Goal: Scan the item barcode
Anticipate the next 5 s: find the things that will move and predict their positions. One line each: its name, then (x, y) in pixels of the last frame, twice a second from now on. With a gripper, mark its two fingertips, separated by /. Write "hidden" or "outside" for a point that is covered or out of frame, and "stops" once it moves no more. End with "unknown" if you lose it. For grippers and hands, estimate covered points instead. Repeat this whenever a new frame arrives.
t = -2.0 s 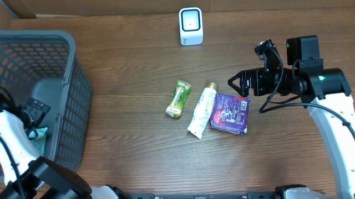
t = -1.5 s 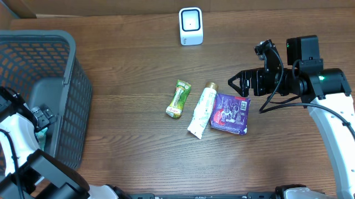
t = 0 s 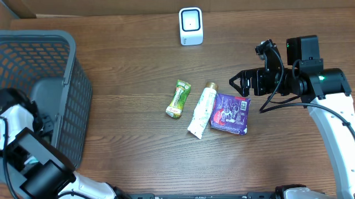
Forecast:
teal packet: (36, 144) (34, 109) (41, 64) (95, 51) (126, 79) (156, 107) stops
robot's left gripper: (44, 135)/(44, 135) (32, 95)/(32, 95) (36, 52)/(36, 52) (97, 42)/(97, 42) (146, 79)/(146, 79) (151, 101)/(159, 100) (140, 92)/(166, 88) (110, 78)/(144, 76) (92, 92)/(129, 90) (100, 87)/(135, 85) (109, 84)/(142, 82)
robot's right gripper: (230, 83)/(252, 78) (230, 82)/(252, 78) (230, 83)/(252, 78) (230, 83)/(252, 78) (230, 85)/(252, 80) (230, 85)/(252, 80) (230, 84)/(252, 79) (230, 83)/(252, 79) (228, 82)/(250, 82) (235, 94)/(252, 97) (233, 90)/(253, 94)

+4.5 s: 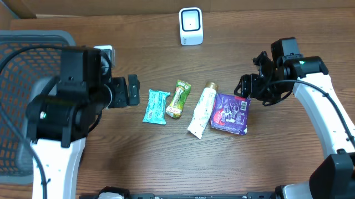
purple pack: (230, 113) (230, 113) (230, 113) (230, 113) (231, 113) (237, 111) (260, 100) (265, 99) (262, 101) (258, 109) (257, 111)
robot's left gripper: (100, 87)/(135, 85) (109, 84)/(142, 82) (112, 83)/(144, 81) stops
robot's right gripper: (235, 94)/(252, 97) (233, 90)/(253, 94) (232, 90)/(254, 93) (212, 95)/(231, 96) (201, 120)/(220, 119) (217, 127)/(240, 128) (249, 100)/(274, 108) (242, 69)/(266, 76) (247, 74)/(270, 82) (227, 86)/(248, 93) (271, 74)/(292, 86)

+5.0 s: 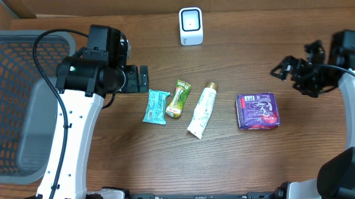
purple pack: (257, 111) (257, 111) (257, 111) (253, 103) (249, 95) (236, 75) (234, 59) (230, 31) (212, 7) (206, 10) (202, 2)
robot's right gripper: (271, 74)/(292, 86) (265, 103)/(284, 116) (256, 112)/(270, 124) (258, 110)/(262, 114) (257, 101)/(258, 102) (243, 79)/(244, 79) (244, 76)/(244, 77) (239, 21)/(239, 21) (217, 13)/(217, 13) (211, 15)/(211, 15) (205, 7)/(205, 7)

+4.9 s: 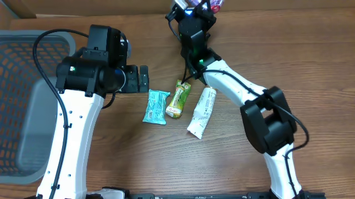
purple pack: (202, 1) (200, 3) (199, 4) (200, 5) (201, 8) (225, 56) (272, 78) (300, 87) (310, 91) stops
robot's right gripper: (207, 4)/(207, 4) (204, 9)/(204, 9) (203, 9)/(203, 9) (204, 11)/(204, 10) (211, 22)/(211, 21) (241, 65)/(242, 65) (281, 89)/(281, 89) (316, 96)/(316, 97) (312, 90)/(318, 117) (272, 65)/(291, 83) (212, 98)/(230, 105)

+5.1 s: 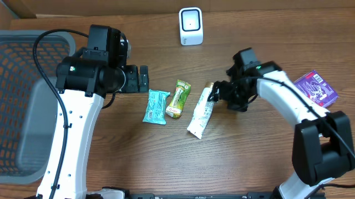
white tube with gold cap: (202, 111) (202, 111) (194, 104) (191, 105) (196, 103) (212, 96) (223, 94) (227, 93) (224, 95) (225, 92) (226, 78)
robot's right gripper: (207, 102)/(225, 108) (197, 109)/(209, 116) (201, 108)/(202, 108) (192, 104)/(203, 112) (188, 108)/(190, 110) (210, 102)/(212, 102) (218, 101)/(229, 96) (226, 99)/(243, 101) (225, 106)/(227, 106) (226, 103)/(227, 104) (228, 84)/(229, 84)

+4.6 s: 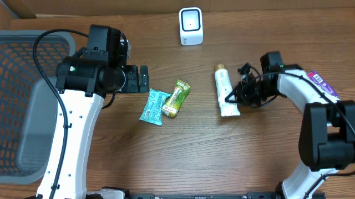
white tube with gold cap: (226, 91) (226, 75) (227, 56) (226, 25) (223, 6) (201, 10) (202, 10) (204, 13) (205, 16) (206, 11) (212, 14)
robot's right gripper: (226, 100)/(227, 100) (230, 82)/(231, 82) (230, 75)/(231, 75) (227, 41)/(228, 41) (227, 4)/(227, 4) (210, 18)/(210, 18) (214, 16)/(215, 16) (215, 18)/(216, 18) (218, 20)/(218, 20) (220, 17)/(220, 17) (220, 13)/(220, 13)

